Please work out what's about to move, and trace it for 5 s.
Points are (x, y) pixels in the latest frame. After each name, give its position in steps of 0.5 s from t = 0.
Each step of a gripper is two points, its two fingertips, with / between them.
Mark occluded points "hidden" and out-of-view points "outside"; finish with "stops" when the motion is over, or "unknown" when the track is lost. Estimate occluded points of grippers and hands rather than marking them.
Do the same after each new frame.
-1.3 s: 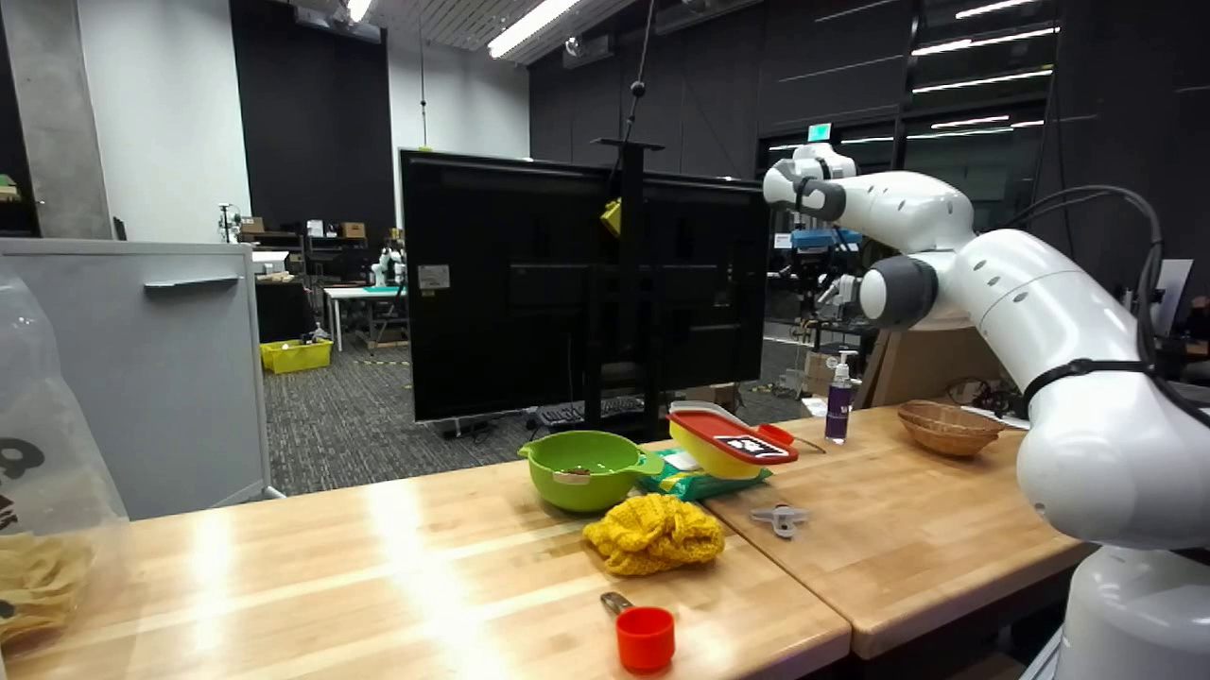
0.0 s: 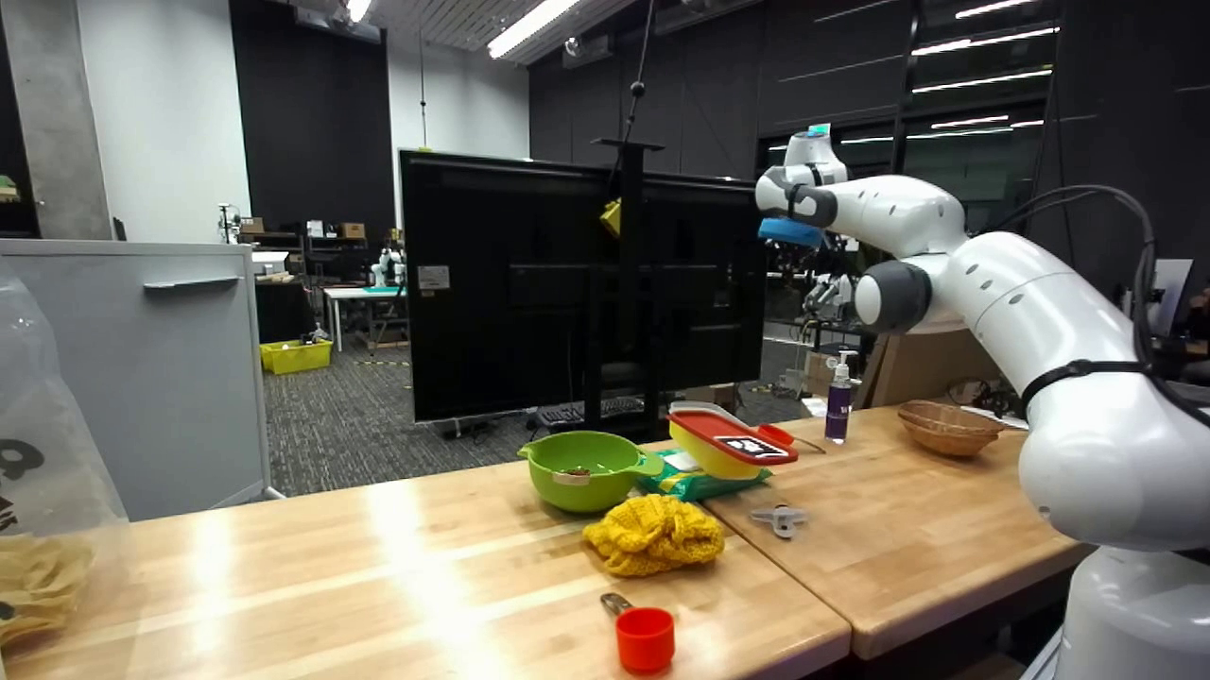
gripper: (793, 276)/(788, 275) (794, 292)/(789, 291) (784, 308)/(780, 307) (777, 317)/(773, 317) (765, 324)/(761, 324) (766, 326)/(762, 326) (766, 326)/(762, 325) (764, 325)/(760, 325) (754, 307)/(751, 306) (766, 295)/(764, 292) (770, 312)/(770, 310)

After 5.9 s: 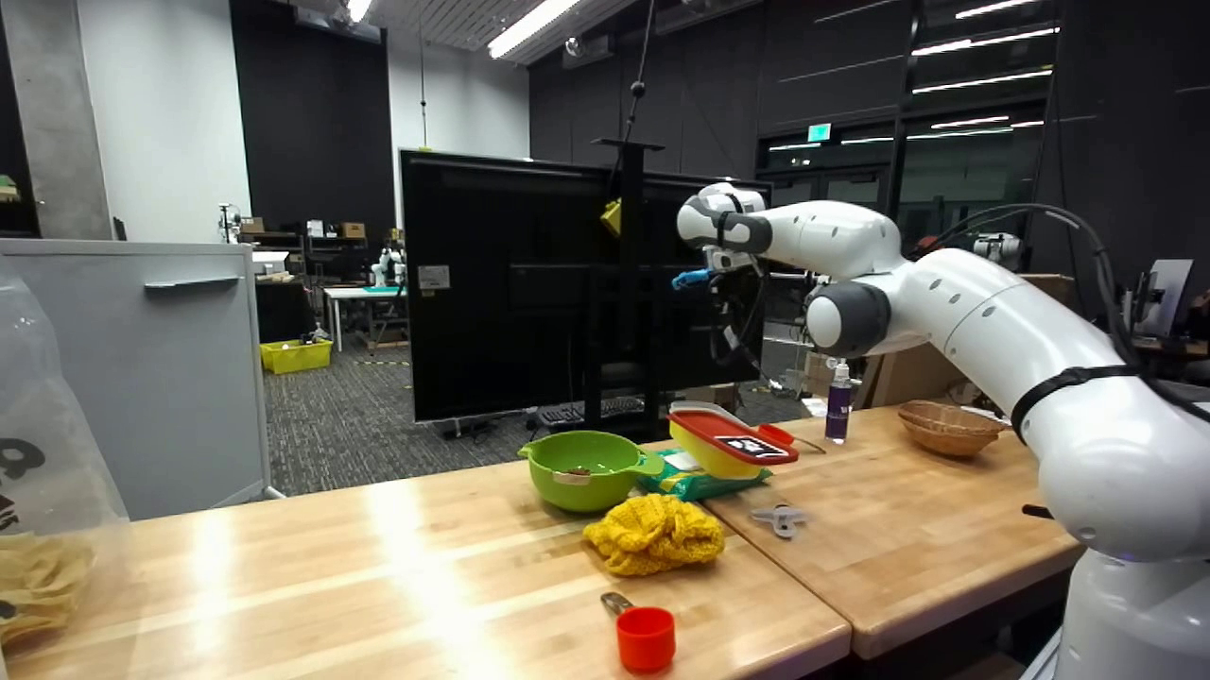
red measuring cup with metal handle: (781, 440) (781, 440) (781, 440) (780, 440) (778, 441) (783, 443) (801, 445) stops
gripper: (740, 348)/(741, 347) (727, 359)/(729, 358) (738, 370)/(740, 370) (746, 389)/(748, 389) (752, 402)/(755, 402) (754, 417)/(757, 418) (769, 436)/(772, 437) (772, 438)/(775, 440) (772, 438)/(775, 440) (772, 438)/(775, 440) (775, 432)/(788, 435)

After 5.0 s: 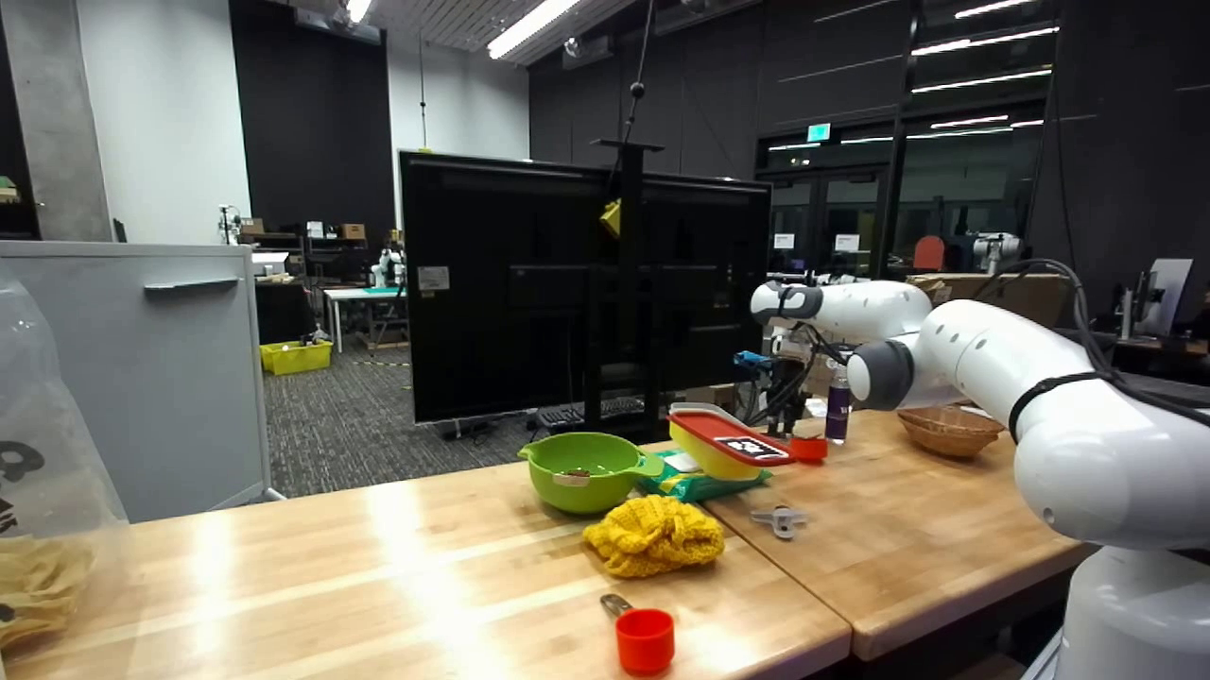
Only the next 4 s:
gripper: (775, 432)/(788, 435) (783, 417)/(805, 415) (782, 391)/(804, 385) (791, 354)/(815, 349) (791, 323)/(819, 321) (763, 302)/(794, 300) (744, 274)/(779, 284) (759, 274)/(801, 292) (761, 283)/(805, 300)

